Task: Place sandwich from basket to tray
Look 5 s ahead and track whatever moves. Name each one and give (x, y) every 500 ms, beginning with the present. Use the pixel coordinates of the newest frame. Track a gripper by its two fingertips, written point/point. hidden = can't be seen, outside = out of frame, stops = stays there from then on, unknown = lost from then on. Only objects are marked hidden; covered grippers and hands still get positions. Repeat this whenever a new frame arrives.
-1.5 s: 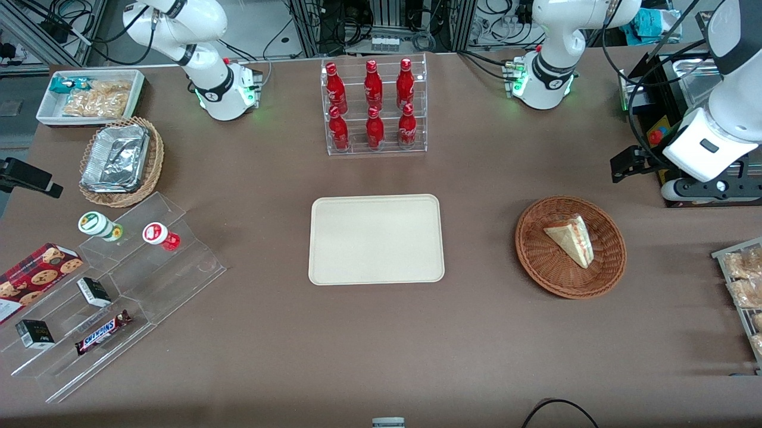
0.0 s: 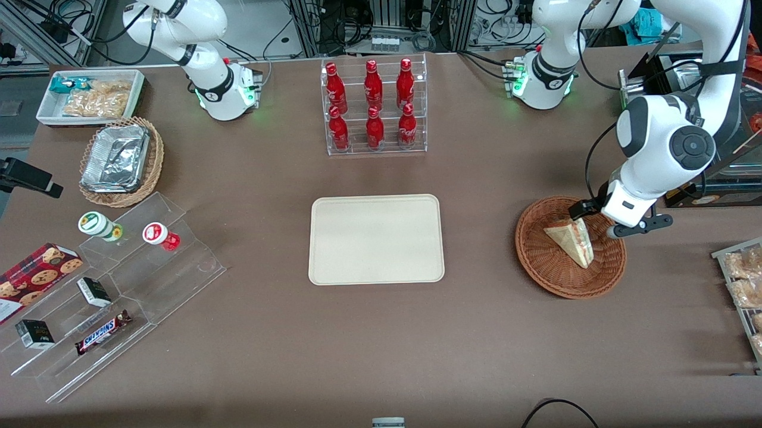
triangular sandwich: (571, 239) (571, 239) (571, 239) (571, 239) (556, 237) (505, 238) (436, 235) (391, 232) (382, 233) stops
gripper: (574, 218)/(607, 209) (575, 236)/(595, 214) (566, 240)/(583, 216) (567, 236)/(573, 225) (561, 229)/(565, 226) (510, 221)/(516, 220) (436, 217)/(441, 215) (390, 215)/(394, 214) (381, 219)/(385, 217) (378, 225)/(386, 222) (366, 227)/(395, 218)

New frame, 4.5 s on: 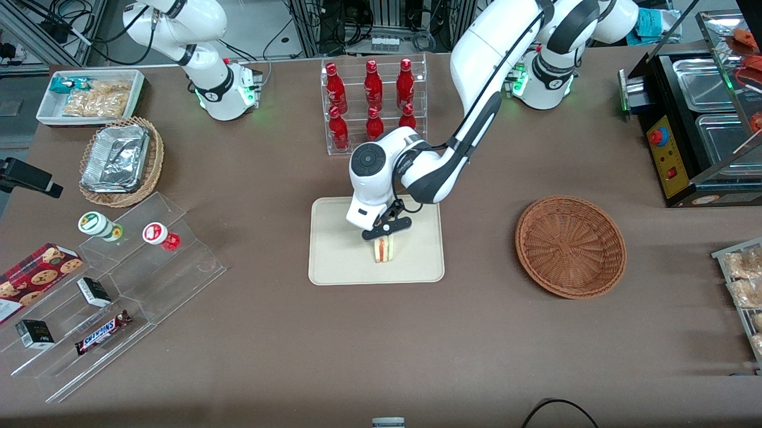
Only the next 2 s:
gripper: (378, 225)/(386, 222) (366, 227)/(394, 218) (415, 235)/(447, 221) (483, 226)/(518, 216) (547, 192)/(588, 188)

